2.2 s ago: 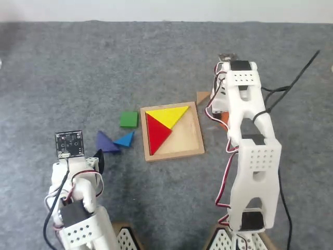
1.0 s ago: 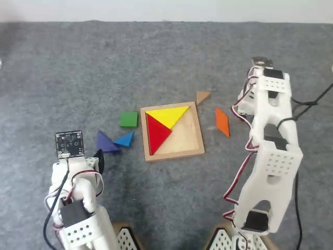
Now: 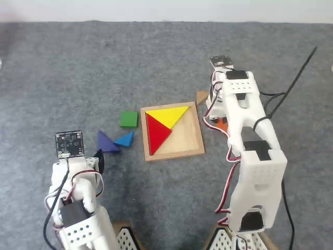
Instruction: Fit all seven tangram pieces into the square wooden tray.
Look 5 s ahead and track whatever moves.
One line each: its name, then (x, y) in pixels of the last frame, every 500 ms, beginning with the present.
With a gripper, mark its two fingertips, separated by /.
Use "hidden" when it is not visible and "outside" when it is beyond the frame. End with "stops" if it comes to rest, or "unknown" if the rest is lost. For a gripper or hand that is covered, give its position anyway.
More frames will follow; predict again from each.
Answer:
left gripper: (83, 154)/(100, 149) (83, 154)/(100, 149) (84, 154)/(101, 149) (84, 154)/(101, 149) (84, 154)/(101, 149) (86, 151)/(104, 147) (90, 145)/(111, 142) (94, 138)/(118, 137) (89, 135)/(113, 131) (86, 135)/(108, 129) (86, 136)/(109, 129)
right gripper: (215, 120)/(231, 115) (227, 118)/(241, 115) (224, 118)/(238, 115) (218, 118)/(232, 114) (220, 120)/(234, 116) (227, 121)/(241, 117) (221, 121)/(235, 117) (215, 122)/(230, 116) (211, 124)/(226, 118) (213, 126)/(227, 121) (219, 125)/(230, 121)

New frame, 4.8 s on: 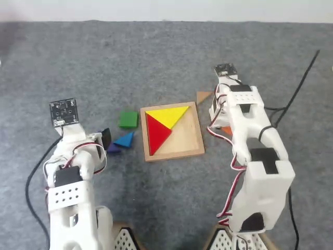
orange parallelogram: (223, 124) (225, 123) (195, 113) (187, 111) (178, 118) (170, 124) (164, 126) (177, 123) (182, 123) (183, 125) (186, 132)
left gripper: (86, 135)/(108, 129) (87, 136)/(109, 129) (86, 136)/(108, 129) (65, 151)/(84, 141) stops
right gripper: (218, 126)/(229, 121) (220, 124)/(230, 120) (190, 116)/(199, 109) (183, 115)/(192, 108) (175, 118)/(185, 112) (168, 122)/(177, 117) (163, 123)/(173, 119) (180, 122)/(190, 120) (181, 117)/(194, 114) (179, 119)/(192, 116) (181, 127)/(194, 123)

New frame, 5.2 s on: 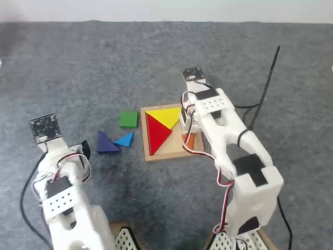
orange parallelogram: (188, 135) (188, 136) (187, 135) (185, 137) (185, 137) (188, 137) (209, 130) (230, 120) (230, 123) (225, 131) (225, 132)
right gripper: (184, 130)/(196, 126) (187, 129)/(199, 125) (175, 129)/(188, 124) (177, 132)/(190, 130) (178, 134)/(190, 133) (182, 135)/(192, 133) (206, 132)/(213, 125) (226, 123)/(234, 116) (225, 121)/(235, 119) (223, 126)/(234, 126) (233, 123)/(245, 123)

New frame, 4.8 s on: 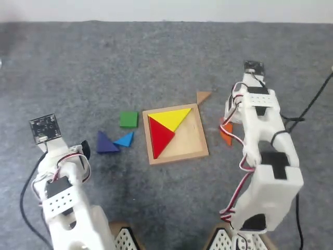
orange parallelogram: (226, 132) (224, 133) (224, 133) (225, 132) (226, 131) (225, 132) (224, 132) (227, 132) (229, 132) hidden (236, 131)
right gripper: (233, 122)/(244, 122) (233, 123)/(246, 124) (222, 126)/(236, 125) (233, 127)/(246, 127) (238, 129)/(252, 129) (222, 132)/(236, 128) (215, 134)/(229, 129) (220, 134)/(232, 129) (222, 127)/(236, 124) (216, 131)/(230, 127) (224, 132)/(238, 129)

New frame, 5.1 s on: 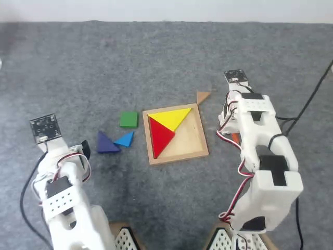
orange parallelogram: (236, 131) (251, 132) (251, 132) (251, 132) (253, 134) (251, 133) (249, 134) (206, 118) (186, 129) (188, 127) (190, 126)
right gripper: (227, 132)/(240, 129) (245, 128)/(257, 127) (239, 125)/(253, 123) (239, 129)/(253, 127) (246, 129)/(259, 127) (239, 134)/(254, 129) (241, 133)/(253, 128) (200, 114)/(211, 110) (181, 124)/(192, 121) (180, 122)/(193, 118) (184, 122)/(196, 119)

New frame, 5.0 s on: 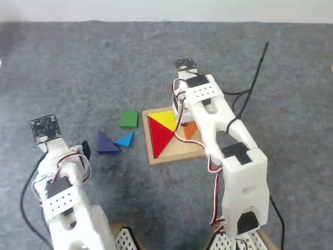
small brown triangle: hidden hidden hidden hidden (203, 100) (213, 113) (229, 127) hidden hidden hidden hidden
right gripper: (184, 122)/(196, 119) (191, 103)/(204, 101) (188, 94)/(202, 97) (193, 95)/(207, 99) (197, 98)/(210, 100) (208, 107)/(220, 107) (224, 121)/(236, 120) (222, 129)/(235, 125) (221, 135)/(234, 130) stops

